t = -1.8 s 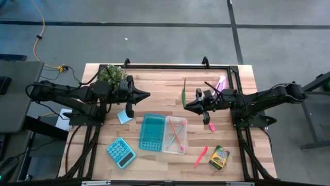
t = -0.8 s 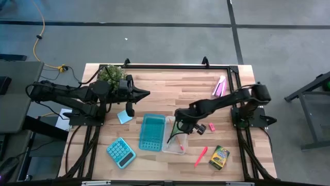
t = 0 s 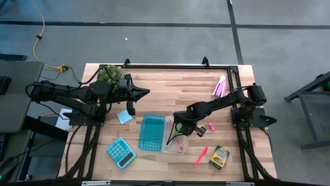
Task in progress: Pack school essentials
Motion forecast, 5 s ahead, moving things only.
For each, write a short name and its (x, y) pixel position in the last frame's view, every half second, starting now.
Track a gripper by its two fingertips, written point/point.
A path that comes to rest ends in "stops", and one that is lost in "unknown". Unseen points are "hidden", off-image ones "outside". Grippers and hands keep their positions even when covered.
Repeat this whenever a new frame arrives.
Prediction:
robot's left gripper: (150, 91)/(150, 91) (150, 91)/(150, 91) (150, 91)/(150, 91) (150, 91)/(150, 91) (150, 91)/(150, 91) (150, 93)/(150, 93) (151, 98)/(151, 98) stops
robot's right gripper: (187, 130)/(187, 130) (187, 129)/(185, 128) (185, 128)/(183, 126) (182, 127)/(181, 126) (190, 123)/(187, 118) (196, 112)/(196, 108) (194, 97)/(194, 93) (194, 98)/(194, 93) (193, 98)/(194, 94) (210, 116)/(213, 114) (214, 126)/(218, 125)

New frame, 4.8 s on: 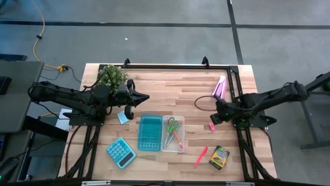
pink eraser: (212, 127) (212, 127) (212, 127) (212, 127) hidden hidden hidden (191, 101) (189, 101) (181, 111) (175, 122)
robot's right gripper: (214, 122)/(217, 121) (209, 123)/(213, 122) (209, 127)/(213, 126) (210, 128)/(214, 126) (213, 127)/(213, 127) (212, 125)/(212, 125) (196, 112)/(196, 111) (189, 101)/(189, 100) (189, 99)/(189, 99) (186, 103)/(186, 103) (173, 129)/(173, 129)

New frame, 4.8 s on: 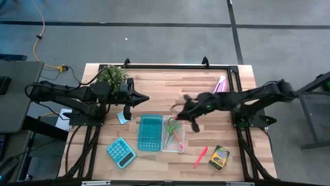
pink eraser: (176, 118) (173, 127) (171, 137) stops
robot's right gripper: (175, 120)/(175, 120) (173, 135)/(173, 135) (173, 142)/(173, 142) (173, 143)/(173, 143) (173, 142)/(173, 142) (173, 142)/(173, 140) (173, 144)/(171, 138) (173, 142)/(171, 135) (178, 124)/(177, 117) (183, 100)/(183, 92) (190, 98)/(189, 90)

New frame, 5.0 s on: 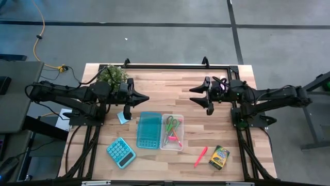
robot's right gripper: (190, 98)/(189, 91) (189, 98)/(189, 91) (189, 98)/(189, 91) (197, 122)/(199, 118) (205, 148)/(212, 147) (201, 150)/(208, 151) (202, 150)/(209, 151) (201, 151)/(208, 152) (204, 151)/(206, 152) (204, 151)/(206, 151) (198, 143)/(199, 143)

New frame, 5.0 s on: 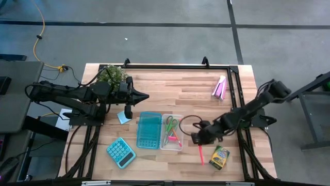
pink highlighter pen: (201, 152) (180, 124) (180, 111) (180, 101) (178, 108) (177, 125) (176, 133) (174, 137) stops
robot's right gripper: (199, 144)/(200, 144) (179, 116)/(179, 115) (180, 97)/(180, 95) (180, 97)/(180, 95) (176, 105)/(176, 104) (176, 119)/(177, 118) (175, 129)/(176, 129) (176, 130)/(177, 130) (176, 129)/(179, 130) (180, 113)/(182, 110) (189, 92)/(190, 86)

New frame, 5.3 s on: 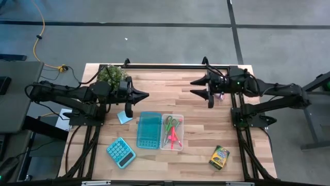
robot's left gripper: (149, 95)/(149, 95) (149, 95)/(149, 95) (149, 95)/(149, 95) (149, 95)/(149, 95) (148, 95)/(149, 96) (128, 106)/(133, 110) (119, 114)/(125, 116) (119, 111)/(124, 113) (121, 110)/(126, 113) (125, 112)/(130, 115) (127, 113)/(128, 114)
robot's right gripper: (190, 91)/(190, 84) (186, 94)/(186, 89) (188, 96)/(188, 96) (188, 97)/(188, 97) (188, 98)/(188, 98) (188, 99)/(188, 99) stops

